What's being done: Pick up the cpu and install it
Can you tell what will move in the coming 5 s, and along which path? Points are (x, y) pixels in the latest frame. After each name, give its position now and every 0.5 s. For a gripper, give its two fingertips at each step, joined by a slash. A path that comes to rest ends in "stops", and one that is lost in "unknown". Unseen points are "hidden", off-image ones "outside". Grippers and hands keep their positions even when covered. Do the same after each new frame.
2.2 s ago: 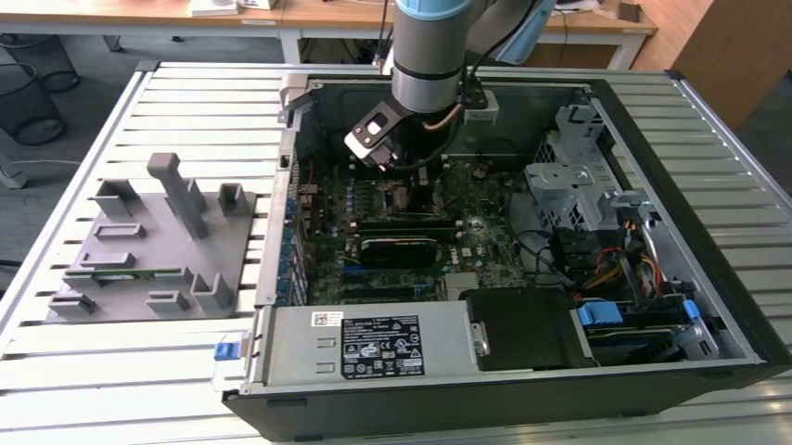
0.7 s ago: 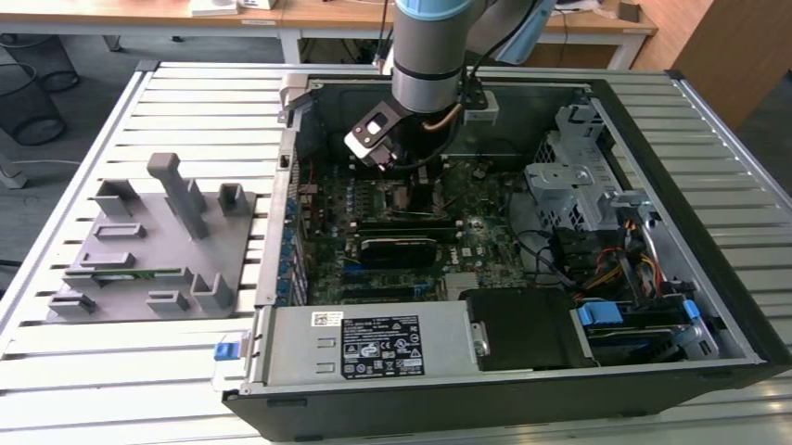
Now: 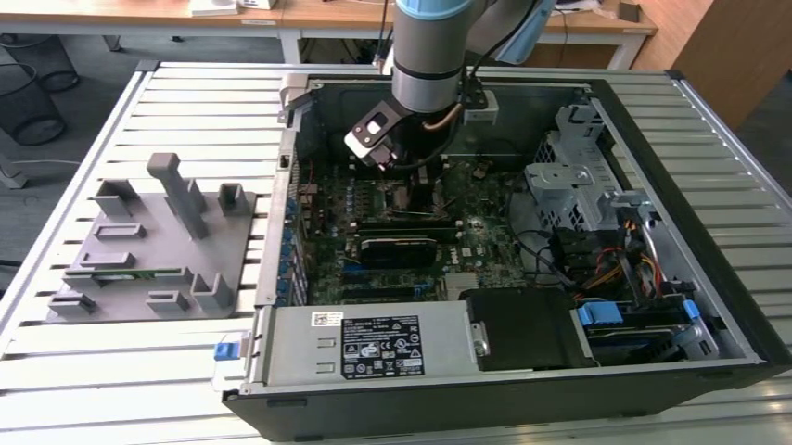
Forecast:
gripper: (416, 225)/(412, 196) (416, 221)/(412, 192) (416, 217)/(413, 192) (416, 211)/(413, 196) (415, 205)/(414, 200) (415, 202)/(415, 201) stops

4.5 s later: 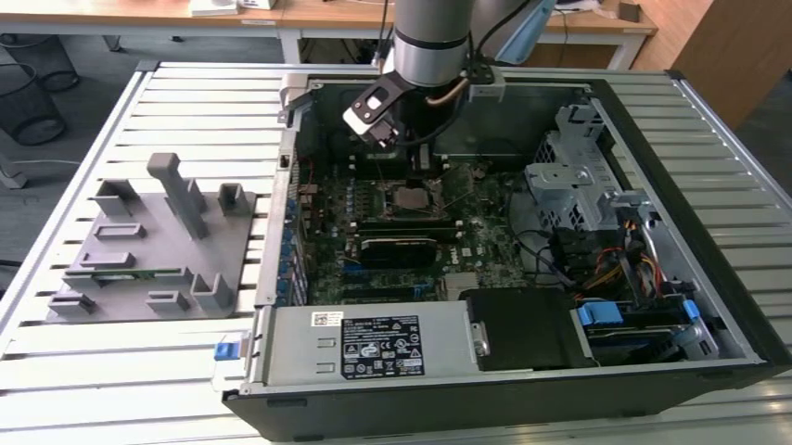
gripper: (415, 198)/(415, 197) (415, 197)/(415, 196) (416, 194)/(416, 194) (418, 187)/(418, 186) (423, 185)/(423, 185) (428, 185)/(428, 184) (429, 178)/(429, 178) (429, 179)/(429, 179) (430, 182)/(429, 181) (436, 182)/(436, 181) (446, 181)/(446, 181)

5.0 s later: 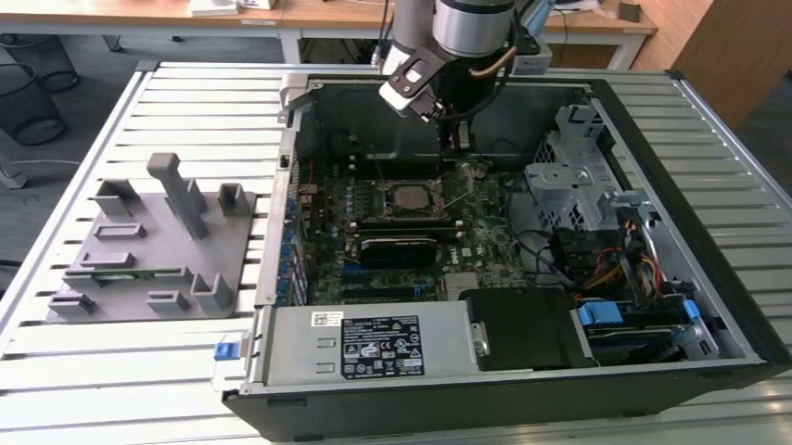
gripper: (446, 181)/(446, 181) (451, 181)/(451, 181) (457, 181)/(456, 181) (462, 181)/(462, 180) (467, 180)/(467, 180) (472, 180)/(472, 179) (476, 179)/(476, 179) (479, 179)/(479, 178) stops

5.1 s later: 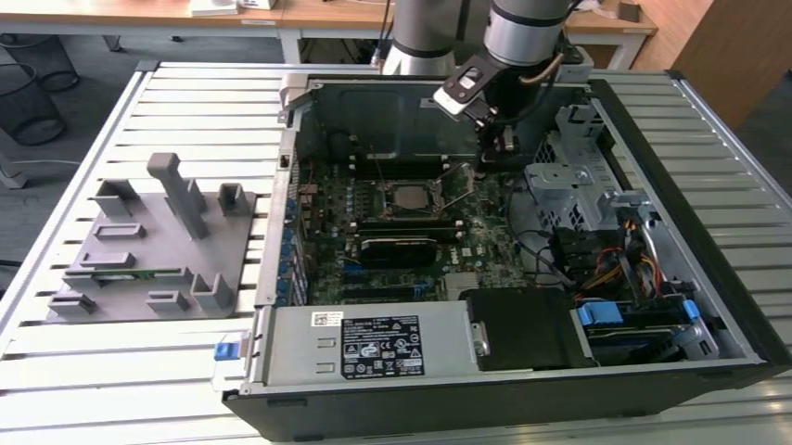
metal CPU socket retention frame: (455, 184) (455, 184) (455, 184) (455, 184) (455, 184) (452, 183) (449, 182) (445, 180) (441, 179) (438, 179) (434, 179)
gripper: (484, 180)/(484, 180) (484, 182)/(484, 182) (483, 184)/(483, 184) (481, 185)/(481, 185) (478, 185)/(477, 185) (473, 186)/(473, 185) (469, 186)/(469, 185) (464, 186)/(464, 186) (458, 186)/(458, 186) (452, 187)/(452, 186) (447, 187)/(447, 187)

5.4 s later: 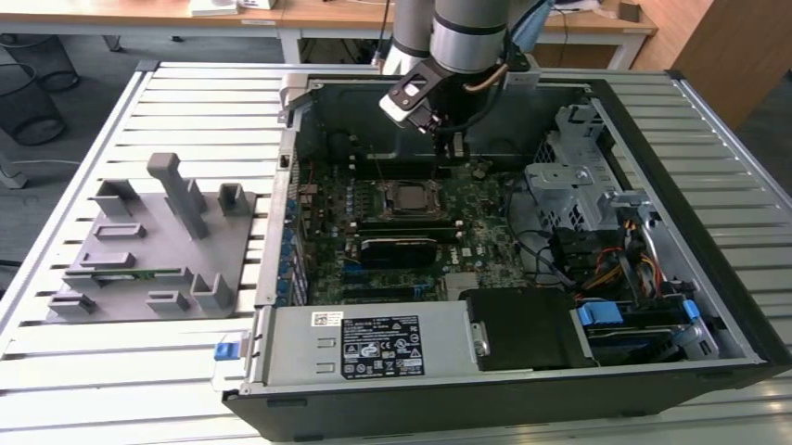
metal CPU socket retention frame: (431, 179) (426, 180) (422, 182) (418, 185) (416, 189) (414, 191) (413, 193) stops
gripper: (442, 187)/(442, 187) (437, 188)/(437, 187) (432, 189)/(432, 189) (426, 193)/(426, 193) (422, 196)/(421, 195) (416, 197)/(416, 196) (413, 197)/(413, 197) (409, 199)/(409, 199) (405, 202)/(405, 201) (402, 204)/(402, 204) (399, 206)/(399, 206)

